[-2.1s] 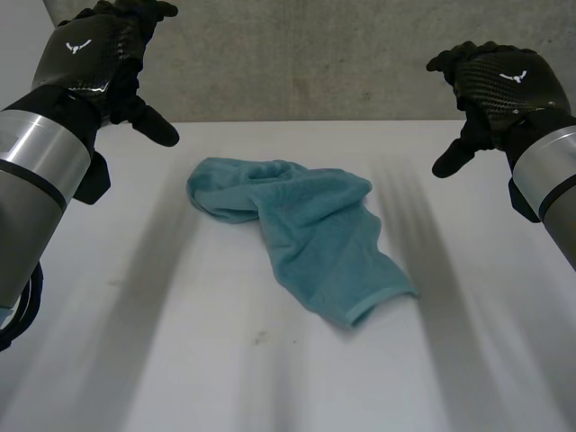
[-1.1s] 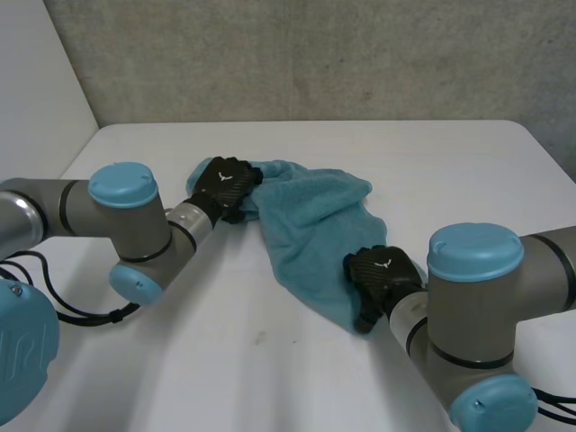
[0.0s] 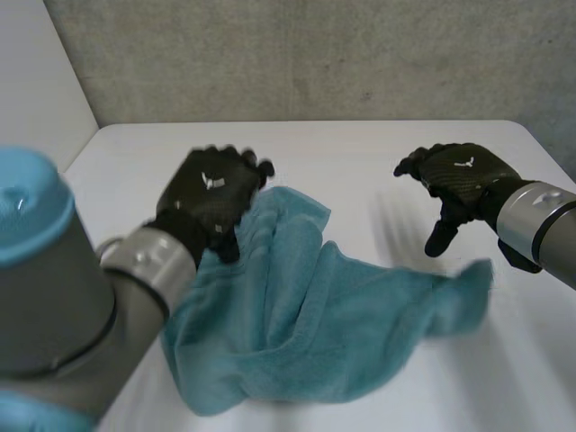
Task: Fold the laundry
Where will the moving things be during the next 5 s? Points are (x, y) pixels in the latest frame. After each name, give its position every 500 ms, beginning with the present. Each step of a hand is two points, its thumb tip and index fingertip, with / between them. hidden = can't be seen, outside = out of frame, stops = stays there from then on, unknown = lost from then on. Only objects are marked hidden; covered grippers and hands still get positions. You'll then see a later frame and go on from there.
teal towel: (299, 311) (310, 313) (324, 285) (342, 210) (360, 134) (332, 215) (338, 229) (355, 212) (374, 195) (347, 234) (321, 224)
left hand: (231, 259)/(271, 170) (262, 253)/(293, 196) (268, 241)/(293, 200) (235, 220)/(259, 172) (202, 199)/(225, 144) (207, 290)/(232, 224) (202, 322)/(219, 263) (212, 330)/(221, 283) (241, 324)/(245, 275) (185, 265)/(193, 232) (140, 219)/(151, 198)
right hand: (431, 252)/(397, 173) (440, 280)/(410, 201) (441, 278)/(416, 205) (428, 232)/(409, 173) (416, 186)/(402, 141) (402, 249)/(390, 216) (402, 199)/(392, 165) (403, 136)/(393, 99) (405, 105)/(395, 66) (422, 195)/(403, 159) (436, 267)/(409, 233)

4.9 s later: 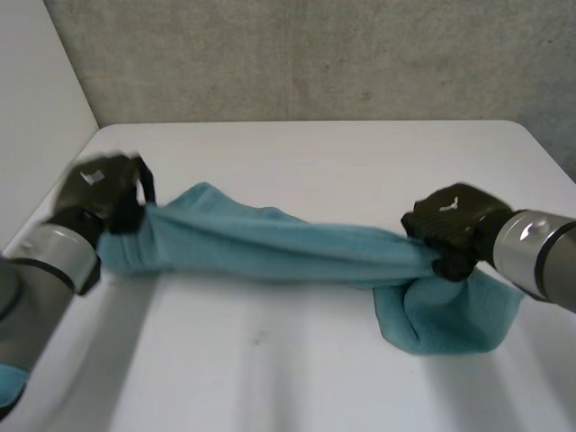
teal towel: (325, 265) (304, 60) (327, 211) (326, 233) (319, 239) (319, 239) (319, 239) (307, 230) (321, 231) (325, 240) (325, 241)
left hand: (140, 219)/(151, 198) outside (158, 218)/(170, 191) (145, 237)/(158, 213) (116, 220)/(127, 195) (121, 228)/(132, 203) (121, 228)/(132, 203) (121, 231)/(134, 206) (140, 283)/(154, 262) (168, 299)/(177, 278) (156, 307)/(166, 277)
right hand: (436, 267)/(409, 233) outside (410, 265)/(385, 220) (442, 291)/(420, 222) (476, 334)/(450, 271) (472, 335)/(450, 280) (469, 328)/(452, 281) (476, 289)/(465, 259) (562, 237)/(558, 210) (563, 251)/(561, 227) (559, 254)/(558, 229)

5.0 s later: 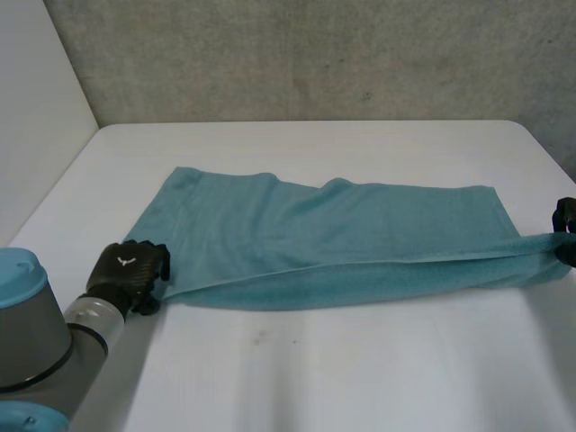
teal towel: (325, 241) (322, 242) (319, 251) (321, 265) (323, 258) (324, 251) (334, 247) (374, 256) (381, 258) stops
left hand: (156, 307)/(166, 277) (107, 301)/(117, 275) (64, 289)/(79, 260) (107, 248)/(125, 214) (124, 248)/(141, 193) (142, 248)/(157, 173) (155, 247)/(170, 157) (154, 247)/(169, 157) (147, 239)/(161, 148) (139, 233)/(148, 141) (145, 241)/(157, 151)
right hand: (559, 254)/(558, 229) (564, 259)/(561, 235) (571, 275)/(563, 249) (551, 260)/(532, 229) (543, 269)/(526, 233) (535, 278)/(519, 237) (528, 285)/(514, 239) outside (428, 176)/(412, 144) (214, 287)/(182, 248) (458, 238)/(464, 187)

